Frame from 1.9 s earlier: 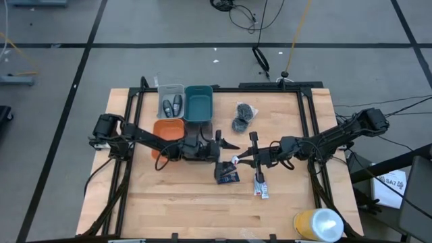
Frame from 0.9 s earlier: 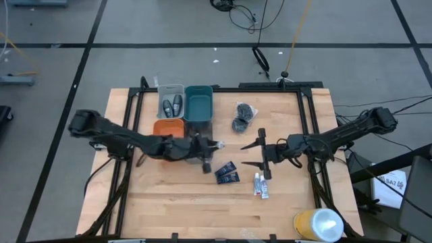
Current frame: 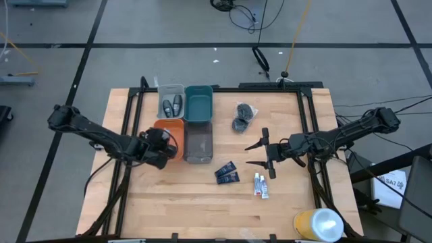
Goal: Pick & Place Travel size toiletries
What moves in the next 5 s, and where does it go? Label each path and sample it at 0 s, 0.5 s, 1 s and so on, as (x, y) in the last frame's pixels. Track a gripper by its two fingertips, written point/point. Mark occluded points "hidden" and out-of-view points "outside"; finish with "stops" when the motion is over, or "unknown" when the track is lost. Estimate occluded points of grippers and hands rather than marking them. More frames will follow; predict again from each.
small white toothpaste tube: (264, 187) (264, 187) (264, 187) (264, 187) (264, 187) (263, 187) (261, 187) hidden hidden (258, 178) (247, 164)
robot's left gripper: (168, 138)/(169, 138) (166, 139)/(171, 141) (175, 135)/(182, 146) (179, 152)/(179, 167) (179, 151)/(179, 167) (179, 152)/(179, 167) (179, 152)/(179, 167) (179, 152)/(179, 167) (179, 152)/(179, 168) (180, 150)/(180, 165) (192, 150)/(194, 165)
robot's right gripper: (246, 161)/(244, 150) (246, 161)/(244, 150) (248, 167)/(246, 156) (261, 186)/(260, 175) (262, 206)/(260, 196) (273, 196)/(273, 187) (272, 189)/(272, 179) (268, 189)/(267, 180) (269, 186)/(269, 183) (260, 177)/(259, 176) (237, 163)/(237, 162)

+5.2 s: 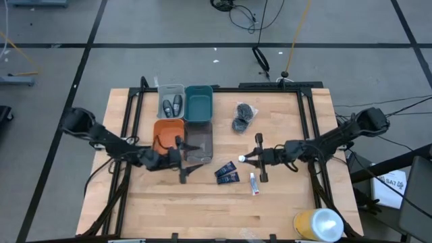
small white toothpaste tube: (242, 159) (242, 157) (241, 161) (236, 159) (229, 156) (222, 153) (203, 150) (182, 148) (168, 147) (166, 148) (165, 148)
robot's left gripper: (202, 149)/(204, 164) (235, 150)/(238, 166) (246, 153)/(247, 169) (246, 155)/(247, 169) (246, 161)/(247, 163) (233, 152)/(233, 154) (188, 135)/(189, 136) (167, 135)/(168, 136) (167, 134)/(172, 137) (176, 137)/(181, 141) (183, 197)/(183, 201)
robot's right gripper: (238, 159)/(238, 159) (238, 157)/(238, 157) (238, 162)/(237, 162) (238, 164)/(238, 163) (238, 165)/(238, 164) (240, 171)/(238, 163) stops

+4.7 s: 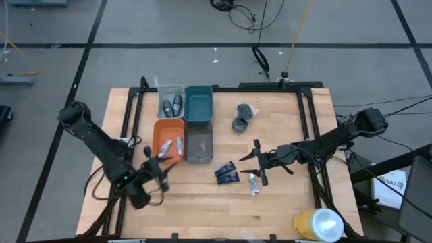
white, blue and red toothpaste tube: (254, 184) (254, 184) (254, 184) (254, 184) hidden hidden hidden hidden (249, 171) (239, 154) (225, 150)
robot's left gripper: (176, 156)/(179, 161) (184, 202)/(183, 205) (166, 157)/(166, 159) (164, 160)/(164, 163) (166, 146)/(166, 148) (166, 147)/(166, 150) (166, 148)/(166, 150) (166, 147)/(166, 150) (165, 147)/(166, 149) (170, 142)/(170, 147) (180, 134)/(182, 144)
robot's right gripper: (240, 171)/(238, 161) (239, 170)/(238, 161) (242, 185)/(240, 175) (256, 193)/(258, 184) (252, 188)/(256, 180) (250, 190)/(255, 182) (253, 183)/(257, 176) (260, 179)/(264, 172) (258, 174)/(259, 172) (241, 158)/(241, 156) (225, 151)/(226, 149)

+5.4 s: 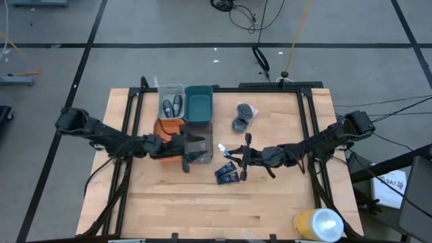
white, blue and red toothpaste tube: (224, 151) (224, 151) (224, 152) (223, 153) (212, 149) (196, 141) (173, 141) (170, 144) (172, 147) stops
robot's left gripper: (206, 139)/(208, 150) (229, 147)/(230, 159) (233, 146)/(234, 158) (233, 154)/(233, 157) (229, 152)/(229, 153) (206, 139)/(206, 140) (175, 136)/(175, 136) (166, 138)/(167, 139) (164, 133)/(173, 140) (181, 143)/(184, 158) (171, 149)/(169, 165)
robot's right gripper: (224, 155)/(225, 152) (224, 155)/(225, 153) (224, 155)/(225, 153) (224, 155)/(224, 153) (225, 158)/(225, 152) (229, 161)/(231, 150) (239, 155)/(241, 145) (238, 155)/(240, 145) (239, 155)/(241, 145) (240, 163)/(241, 153) (230, 185)/(229, 175)

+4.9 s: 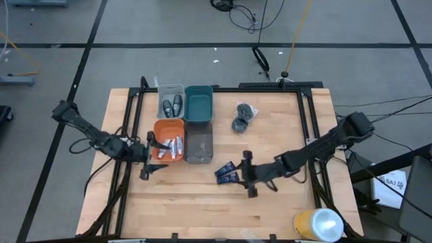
dark blue tube: (228, 178) (228, 178) (228, 178) (229, 180) (235, 179) (244, 179) (246, 177) (244, 176) stops
robot's right gripper: (232, 181)/(231, 171) (228, 187)/(226, 177) (228, 186)/(226, 177) (232, 184)/(230, 175) (248, 183)/(248, 174) (260, 183)/(261, 175) (249, 181)/(250, 172) (249, 181)/(249, 172) (244, 181)/(243, 171) (247, 181)/(245, 170) (248, 181)/(248, 174)

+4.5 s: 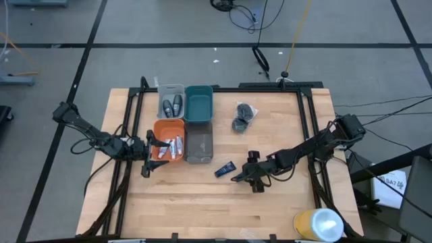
dark blue tube: (242, 177) (242, 178) (242, 179) (238, 176) (237, 168) (242, 160) stops
robot's left gripper: (171, 146)/(170, 161) (171, 146)/(170, 161) (171, 147)/(170, 161) (176, 144)/(177, 158) (178, 143)/(179, 157) (182, 138)/(185, 152) (207, 146)/(209, 162) (235, 152)/(237, 168) (246, 156)/(246, 172) (248, 153)/(248, 170) (249, 154)/(248, 165)
robot's right gripper: (247, 181)/(245, 170) (248, 181)/(248, 174) (244, 182)/(243, 177) (239, 177)/(239, 172) (239, 171)/(237, 166) (245, 160)/(245, 156) stops

